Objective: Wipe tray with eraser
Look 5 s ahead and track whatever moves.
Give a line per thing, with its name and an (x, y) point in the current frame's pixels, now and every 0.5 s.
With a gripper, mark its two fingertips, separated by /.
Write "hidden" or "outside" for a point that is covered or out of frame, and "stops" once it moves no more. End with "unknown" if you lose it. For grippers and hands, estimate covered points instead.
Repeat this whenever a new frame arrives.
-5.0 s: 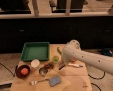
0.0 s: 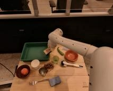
whiteboard eraser: (48, 51) (48, 51) (47, 51) (47, 51) (46, 52) (46, 52) (46, 52) (45, 52) (44, 51) (41, 53) (41, 54)
robot's right gripper: (49, 50)/(48, 49) (48, 50)/(48, 49) (48, 50)/(47, 50) (47, 51)/(46, 50) (47, 51)/(46, 50) (46, 51)/(46, 50) (45, 51)/(45, 50) (45, 51)/(45, 50) (45, 50)/(44, 49) (41, 50)/(41, 50) (40, 52)/(40, 52)

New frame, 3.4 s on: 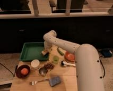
whiteboard eraser: (45, 52) (45, 51) (42, 52) (41, 53) (41, 54) (42, 54) (43, 54) (43, 53) (42, 54) (42, 56) (42, 53)
robot's right gripper: (46, 51)/(45, 50) (45, 50)/(44, 49) (42, 50)/(41, 50) (40, 52)/(40, 51) (41, 53)/(40, 52) (42, 53)/(42, 53) (43, 53)/(43, 53) (41, 51)/(41, 51) (38, 54)/(38, 53) (41, 55)/(40, 55) (43, 52)/(43, 52)

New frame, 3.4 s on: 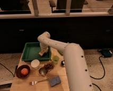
whiteboard eraser: (43, 53) (42, 54) (42, 55) (42, 54) (40, 54) (40, 55) (43, 55) (43, 53) (40, 54) (41, 55) (44, 54)
robot's right gripper: (42, 51)/(42, 51) (38, 53)/(38, 53) (40, 55)/(40, 55) (44, 52)/(43, 52) (40, 51)/(40, 51) (38, 55)/(37, 54) (44, 54)/(43, 54) (44, 51)/(43, 51) (38, 52)/(38, 52) (40, 55)/(39, 55) (45, 53)/(44, 52)

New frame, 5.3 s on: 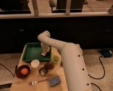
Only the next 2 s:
whiteboard eraser: (45, 53) (42, 54) (40, 55) (42, 54) (43, 52)
robot's right gripper: (44, 52)/(44, 51) (40, 52)/(39, 51) (39, 55)/(39, 55) (44, 53)/(43, 53) (42, 51)/(41, 51)

